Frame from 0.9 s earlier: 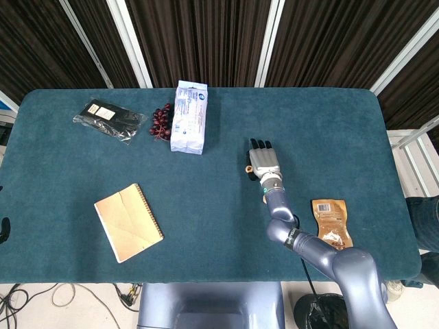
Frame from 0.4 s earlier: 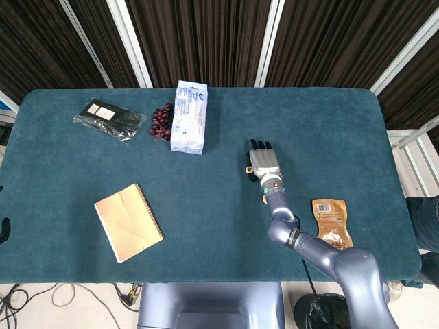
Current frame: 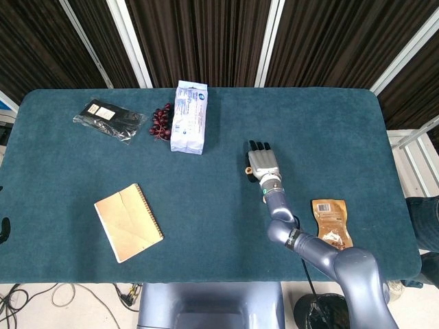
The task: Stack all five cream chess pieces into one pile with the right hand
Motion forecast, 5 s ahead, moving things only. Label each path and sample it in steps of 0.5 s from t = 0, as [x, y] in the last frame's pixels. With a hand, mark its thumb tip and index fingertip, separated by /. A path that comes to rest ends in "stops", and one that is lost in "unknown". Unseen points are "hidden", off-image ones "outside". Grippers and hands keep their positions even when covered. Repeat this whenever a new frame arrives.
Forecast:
cream round chess piece: [249, 171] [250, 171] [252, 167] [260, 175] [273, 199] [272, 199] [268, 198] stops
right robot hand: [250, 174]/[248, 167] [250, 175]/[248, 167] [252, 171]/[251, 162] [261, 180]/[258, 171] [274, 204]/[271, 193] [273, 204]/[269, 193] [269, 203]/[265, 193] [269, 202]/[265, 192] [269, 202]/[265, 192] [270, 202]/[264, 190] [271, 199]/[265, 184]

